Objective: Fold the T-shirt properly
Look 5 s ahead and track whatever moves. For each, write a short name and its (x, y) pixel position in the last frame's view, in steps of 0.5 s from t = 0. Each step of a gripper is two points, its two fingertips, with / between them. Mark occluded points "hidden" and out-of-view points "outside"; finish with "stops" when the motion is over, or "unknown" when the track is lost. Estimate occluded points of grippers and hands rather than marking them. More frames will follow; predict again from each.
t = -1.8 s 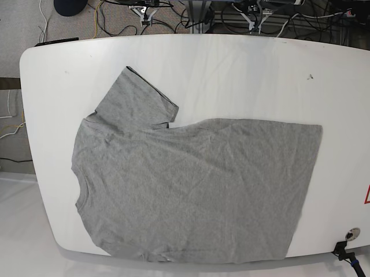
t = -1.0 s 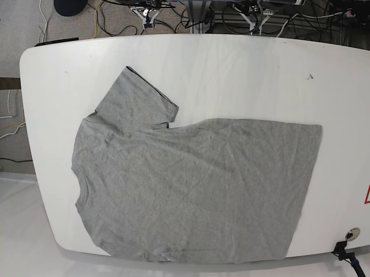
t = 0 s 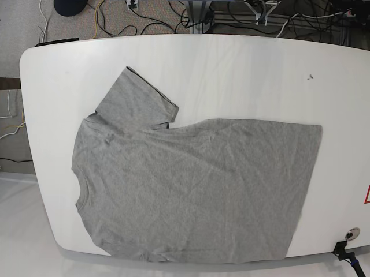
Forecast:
robot's left gripper: (253, 7)/(253, 7) outside (277, 8)/(276, 8) (277, 45)/(277, 45) (281, 67)/(281, 66) (288, 78)/(287, 78) (293, 81)/(281, 75) (290, 87)/(276, 82) (298, 96)/(285, 93) (300, 102)/(287, 99) (306, 114)/(292, 111)
robot's right gripper: outside outside outside (110, 1)/(110, 1) (110, 12)/(110, 12) (113, 29)/(113, 29) (93, 61)/(79, 63) (85, 81)/(72, 80) (76, 70)/(64, 67) (90, 89)/(77, 88) (93, 95)/(79, 94)

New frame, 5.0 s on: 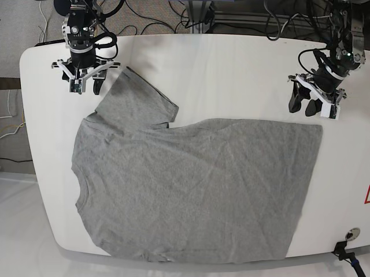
gray T-shirt: (188, 181) (188, 181) (188, 181) (188, 181) (187, 181) (187, 181) (186, 180) (186, 176) (185, 172) stops
robot's left gripper: (306, 117)/(293, 114) (331, 155)/(319, 159) (325, 165)/(312, 170) (308, 149)/(303, 151) (304, 153)/(303, 153) (302, 165)/(302, 165) (302, 157)/(302, 157) (300, 134)/(299, 134) (303, 137)/(302, 137) (306, 143)/(305, 143) (306, 142)/(306, 142)
robot's right gripper: (93, 96)/(79, 94) (99, 96)/(85, 95) (99, 94)/(85, 93) (91, 96)/(91, 96) (95, 98)/(95, 98) (112, 105)/(112, 105) (108, 87)/(108, 87) (108, 83)/(108, 83) (109, 86)/(109, 86) (120, 81)/(108, 81) (113, 73)/(102, 66)

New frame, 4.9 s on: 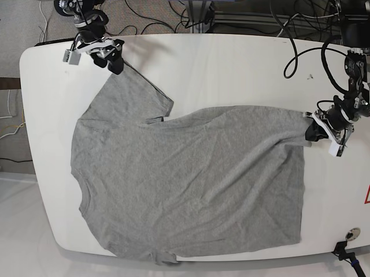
gray T-shirt: (185, 172) (185, 172) (185, 172) (185, 172) (185, 168) (187, 154) (190, 144) (191, 149) (192, 160) (193, 171) (194, 175)
robot's left gripper: (306, 142)/(306, 142) (306, 142)/(306, 142) (306, 142)/(306, 142) (306, 142)/(306, 142) (302, 125)/(302, 125) (297, 95)/(297, 95) (305, 88)/(305, 88) (318, 122)/(317, 122) (321, 137)/(321, 136) (329, 159)/(329, 159) (319, 161)/(318, 161)
robot's right gripper: (118, 76)/(105, 71) (120, 76)/(111, 69) (130, 92)/(121, 85) (120, 85)/(120, 85) (119, 85)/(118, 85) (114, 60)/(114, 60) (110, 42)/(109, 42) (97, 83)/(96, 83) (99, 122)/(99, 122) (99, 143)/(99, 143) (103, 160)/(102, 160)

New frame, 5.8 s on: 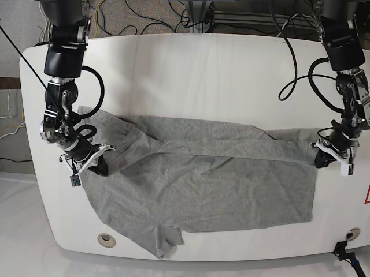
gray T-shirt: (194, 177) (195, 178) (195, 178) (195, 178) (195, 178) (195, 178) (194, 178) (194, 178) (194, 178) (195, 177) (199, 152)
robot's left gripper: (319, 170)/(318, 170) (326, 172)/(326, 172) (341, 169)/(322, 171) (344, 150)/(322, 145) (341, 144)/(319, 140) (351, 143)/(330, 141) (347, 142)/(327, 143) (330, 134)/(312, 136) (317, 141)/(299, 142) (308, 138)/(307, 139) (320, 110)/(318, 110)
robot's right gripper: (103, 175)/(102, 175) (106, 182)/(105, 182) (112, 176)/(94, 179) (91, 133)/(70, 139) (91, 121)/(71, 124) (89, 121)/(82, 122) (86, 121)/(85, 121) (86, 121)/(84, 121) (86, 121)/(84, 121) (86, 121)/(84, 121) (89, 95)/(88, 96)

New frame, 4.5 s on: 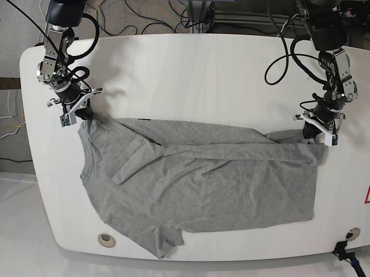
gray T-shirt: (195, 177) (199, 152) (203, 131) (206, 121) (207, 116) (207, 114) stops
robot's left gripper: (308, 138)/(307, 139) (320, 110)/(318, 110) (322, 75)/(321, 75) (327, 66)/(326, 65) (325, 66)/(324, 66) (344, 70)/(329, 63) (358, 125)/(341, 121) (348, 153)/(332, 150) (338, 158)/(323, 157) (348, 158)/(321, 157) (360, 155)/(335, 159)
robot's right gripper: (86, 121)/(84, 121) (89, 95)/(88, 96) (86, 71)/(85, 72) (88, 56)/(87, 57) (84, 57)/(83, 57) (83, 62)/(78, 64) (88, 105)/(82, 107) (89, 140)/(84, 141) (103, 170)/(98, 171) (113, 177)/(100, 177) (122, 172)/(108, 172)

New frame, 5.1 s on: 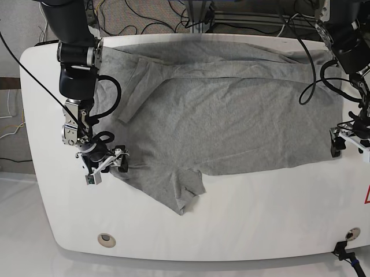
gray T-shirt: (207, 113) (207, 113) (207, 113) (207, 113) (207, 113) (207, 113) (208, 113) (208, 112) (205, 102) (203, 92) (201, 85)
robot's left gripper: (360, 155)/(335, 159) (360, 155)/(335, 159) (357, 156)/(332, 159) (356, 154)/(332, 158) (348, 150)/(326, 156) (332, 154)/(309, 159) (332, 154)/(332, 154) (337, 159)/(337, 159) (331, 135)/(330, 135) (339, 129)/(338, 129) (334, 108)/(334, 107)
robot's right gripper: (121, 173)/(107, 173) (122, 173)/(104, 172) (123, 169)/(111, 169) (120, 167)/(120, 167) (121, 166)/(120, 166) (121, 165)/(120, 165) (121, 164)/(120, 164) (118, 163)/(117, 163) (104, 162)/(103, 162) (108, 137)/(107, 137) (108, 100)/(107, 101)

